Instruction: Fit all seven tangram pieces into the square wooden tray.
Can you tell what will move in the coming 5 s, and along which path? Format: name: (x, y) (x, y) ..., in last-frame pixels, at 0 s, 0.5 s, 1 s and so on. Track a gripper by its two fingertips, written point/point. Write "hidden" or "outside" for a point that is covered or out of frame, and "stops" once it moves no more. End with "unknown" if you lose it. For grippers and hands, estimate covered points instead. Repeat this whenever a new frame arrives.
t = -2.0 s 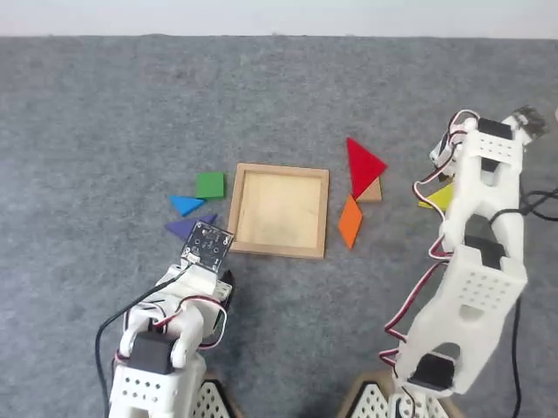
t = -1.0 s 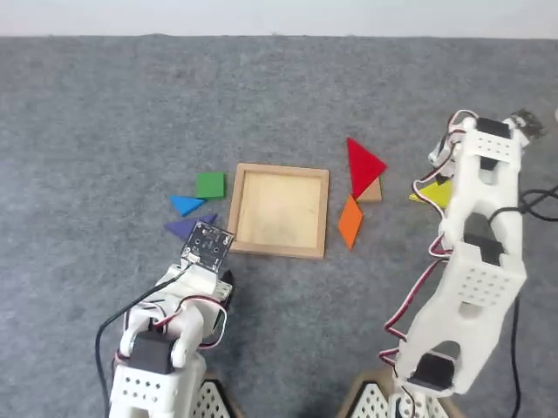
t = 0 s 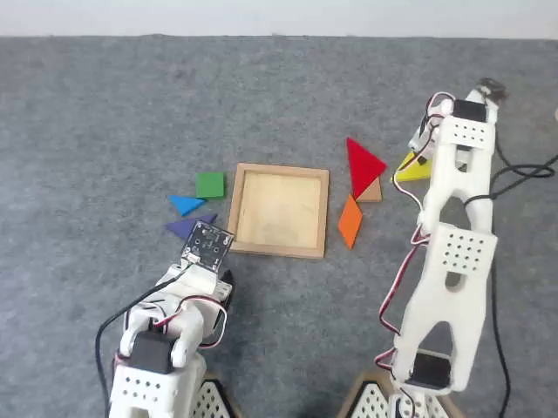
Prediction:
large yellow triangle: (426, 162) (421, 164) (418, 165) (424, 166) (433, 166) (441, 163) (435, 184) (427, 229) (425, 239) stops
right gripper: (422, 162)/(437, 169) (417, 159)/(432, 167) (402, 159)/(417, 166) (403, 161)/(419, 168) (418, 155)/(434, 161) (434, 141)/(450, 147) (427, 166)/(443, 169) (425, 206)/(441, 208) (439, 220)/(455, 221) (426, 237)/(441, 230) (420, 249)/(433, 237)

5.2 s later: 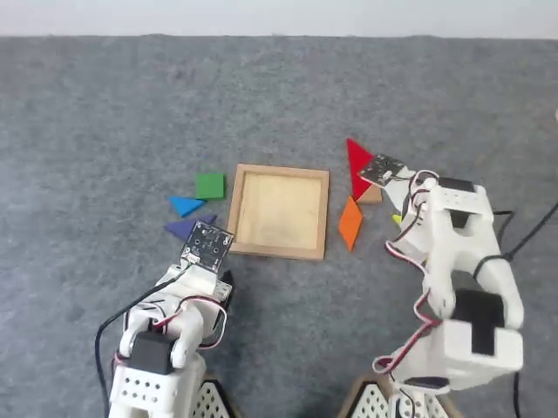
large yellow triangle: (425, 239) (426, 237) (427, 236) (431, 233) (409, 207) (369, 173) (362, 166) (360, 166) (359, 169) (355, 178) (351, 182)
right gripper: (421, 253)/(434, 239) (412, 247)/(432, 233) (412, 246)/(432, 233) (417, 242)/(436, 230) (399, 214)/(416, 206) (356, 176)/(372, 172) (352, 163)/(368, 161) (355, 145)/(371, 145) (357, 145)/(374, 145) (351, 154)/(367, 153) (340, 164)/(357, 163)

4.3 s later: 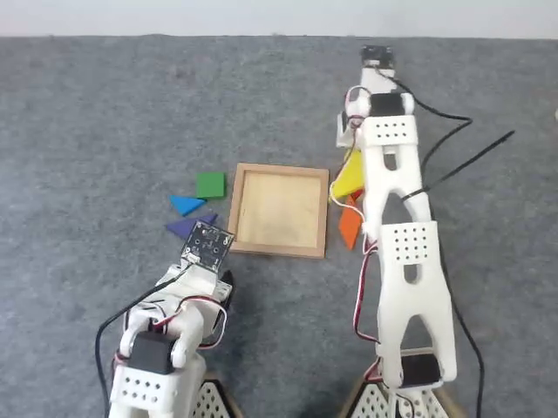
large yellow triangle: (357, 177) (353, 181) (349, 185) (344, 189) (338, 193) (316, 194) (304, 202) (294, 212) (291, 217) stops
right gripper: (355, 150)/(371, 149) (344, 160)/(361, 159) (334, 171)/(351, 170) (328, 176)/(345, 175) (325, 178)/(342, 177) (304, 176)/(321, 176) (291, 183)/(308, 182) (282, 192)/(298, 190) (282, 199)/(298, 197) (290, 209)/(306, 206) (294, 217)/(309, 212)

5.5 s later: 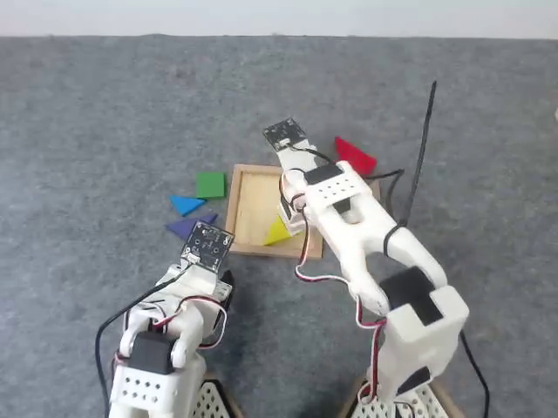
large yellow triangle: (290, 219) (261, 212) (249, 209) stops
large red triangle: (354, 165) (354, 165) (354, 165) (354, 165) (356, 166) (362, 166) (362, 166) (361, 165) (364, 163) stops
right gripper: (297, 225)/(311, 219) (262, 218)/(275, 211) (247, 210)/(260, 203) (289, 176)/(302, 169) (340, 173)/(355, 167) (348, 169)/(364, 164) (348, 169)/(364, 164) (348, 167)/(364, 161) (344, 161)/(360, 156) (348, 164)/(363, 158) (351, 167)/(366, 161)

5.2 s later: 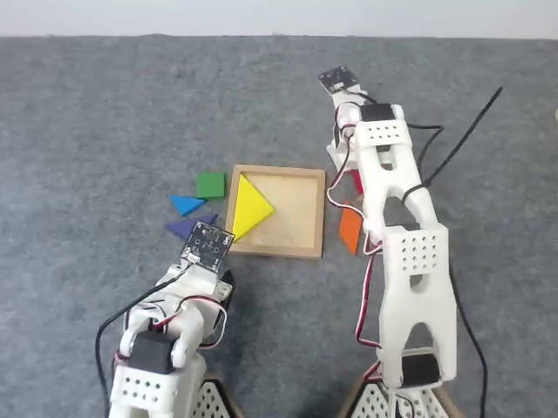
large red triangle: (367, 166) (366, 166) (365, 165) (371, 165) (378, 172) (381, 174) (382, 175) (376, 178) (373, 179) hidden (363, 182)
right gripper: (352, 168)/(367, 162) (354, 168)/(369, 162) (356, 168)/(371, 162) (344, 160)/(360, 155) (360, 164)/(377, 160) (362, 174)/(379, 170) (363, 180)/(381, 176) (357, 182)/(375, 178) (342, 179)/(361, 175) (331, 177)/(350, 173) (340, 183)/(359, 178)

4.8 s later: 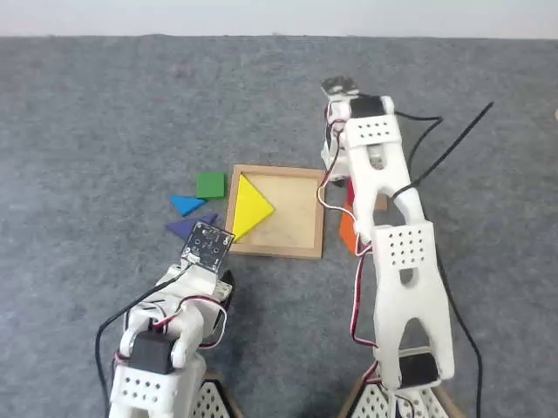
large red triangle: (364, 182) (362, 182) (360, 182) (358, 182) (353, 181) (374, 181) (380, 181) (337, 175) (281, 193) (294, 191) (305, 189)
small tan triangle: (377, 203) (377, 203) (377, 203) (377, 203) (379, 207) (387, 210) stops
right gripper: (340, 183)/(359, 179) (340, 183)/(359, 178) (340, 182)/(359, 178) (340, 182)/(359, 178) (332, 181)/(351, 177) (354, 180)/(373, 176) (361, 180)/(379, 176) (319, 168)/(337, 164) (260, 192)/(276, 184) (283, 176)/(300, 170) (313, 162)/(329, 157)

